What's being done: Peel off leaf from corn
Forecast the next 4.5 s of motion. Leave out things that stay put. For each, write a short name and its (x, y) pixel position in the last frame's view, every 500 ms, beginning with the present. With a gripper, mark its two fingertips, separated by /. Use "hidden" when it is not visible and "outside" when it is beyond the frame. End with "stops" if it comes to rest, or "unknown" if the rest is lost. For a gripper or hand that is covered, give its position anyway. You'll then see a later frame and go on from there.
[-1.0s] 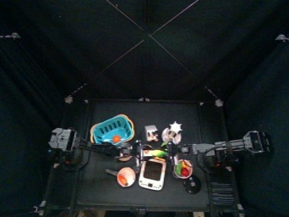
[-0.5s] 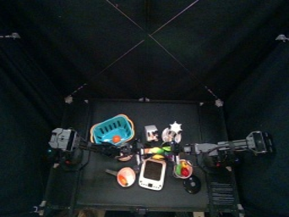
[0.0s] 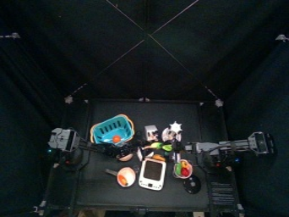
robot's right gripper: (162, 156)/(161, 145) (161, 153)/(161, 142) (161, 151)/(161, 143) (162, 151)/(162, 143) (163, 149)/(164, 144) (164, 150)/(164, 144) (163, 152)/(163, 142) (161, 152)/(161, 143) (161, 151)/(161, 144) (164, 148)/(164, 148)

